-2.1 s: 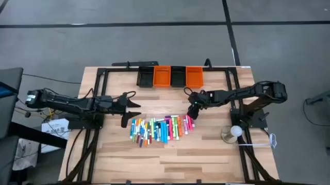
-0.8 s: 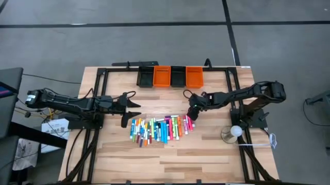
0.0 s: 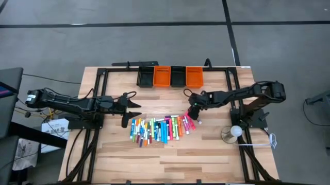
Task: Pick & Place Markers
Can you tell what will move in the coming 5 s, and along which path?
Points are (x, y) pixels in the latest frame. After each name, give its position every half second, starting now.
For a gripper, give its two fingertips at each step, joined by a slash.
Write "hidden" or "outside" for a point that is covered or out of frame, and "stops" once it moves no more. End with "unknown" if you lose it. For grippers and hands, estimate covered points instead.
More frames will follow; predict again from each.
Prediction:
robot's right gripper: (191, 108)/(193, 104) (193, 115)/(195, 109) (193, 115)/(195, 110) (192, 116)/(195, 110) (192, 116)/(194, 111) (191, 116)/(194, 110) (191, 116)/(194, 110) (192, 116)/(194, 111) (193, 117)/(194, 112) stops

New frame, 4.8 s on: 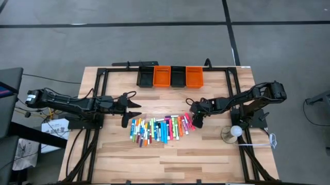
white marker with red cap: hidden hidden (199, 116) (196, 111) (193, 98) (193, 80) (195, 74) (195, 74) (194, 77) (193, 79) (193, 80)
robot's right gripper: (194, 118)/(195, 114) (194, 117)/(195, 115) (193, 116)/(193, 115) (191, 109)/(191, 108) (189, 95)/(190, 93) (192, 75)/(193, 74) (193, 70)/(194, 69) (193, 71)/(194, 70) (192, 75)/(193, 73) (191, 76)/(193, 74) (188, 73)/(190, 70)

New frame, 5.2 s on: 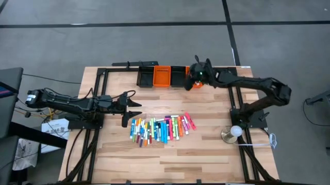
robot's right gripper: (184, 76)/(187, 73) (176, 101)/(178, 98) (174, 115)/(176, 111) (175, 117)/(176, 113) (176, 116)/(178, 113) (181, 117)/(182, 113) (182, 117)/(183, 113) (189, 116)/(190, 113) (185, 119)/(186, 115) (184, 124)/(186, 121) (182, 125)/(184, 122)

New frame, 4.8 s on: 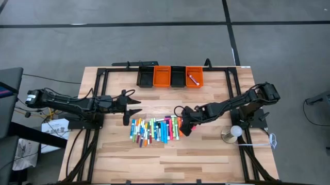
white marker with magenta cap: hidden hidden hidden hidden hidden hidden (210, 115) (210, 115) (210, 116) (208, 115) (198, 108)
pink highlighter: (191, 121) (191, 121) hidden (202, 116) (219, 97) (221, 90) (223, 86) stops
robot's right gripper: (183, 124)/(186, 121) (181, 124)/(184, 121) (182, 127)/(184, 124) (183, 129)/(185, 126) (188, 121)/(190, 118) (204, 108)/(205, 104) (207, 113)/(208, 110) (207, 117)/(208, 114) (207, 117)/(208, 116) (205, 117)/(206, 115) (196, 111)/(197, 110)

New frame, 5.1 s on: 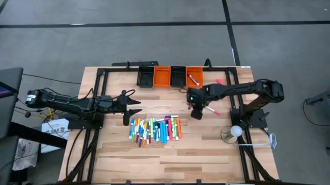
white marker with magenta cap: (196, 107) (189, 76) (199, 67) (198, 71) (197, 73) (194, 75) (193, 76) (193, 76) (193, 76) (193, 78) (192, 79)
robot's right gripper: (194, 107)/(195, 106) (187, 77)/(188, 76) (195, 70)/(196, 69) (196, 73)/(197, 72) (194, 73)/(196, 72) (191, 77)/(192, 76) (192, 77)/(193, 76) (191, 77)/(193, 76) (191, 77)/(193, 76) (191, 78)/(194, 75) (190, 80)/(193, 77)

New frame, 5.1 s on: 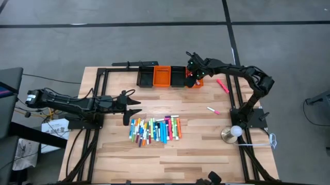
orange highlighter: (179, 128) (179, 128) (179, 128) (179, 128) (179, 128) (179, 128) (180, 128) (186, 129) (191, 129) (196, 129) (200, 129)
robot's right gripper: (189, 81)/(192, 78) (184, 91)/(186, 88) (175, 114)/(178, 111) (174, 124)/(177, 121) (175, 128)/(178, 125) stops

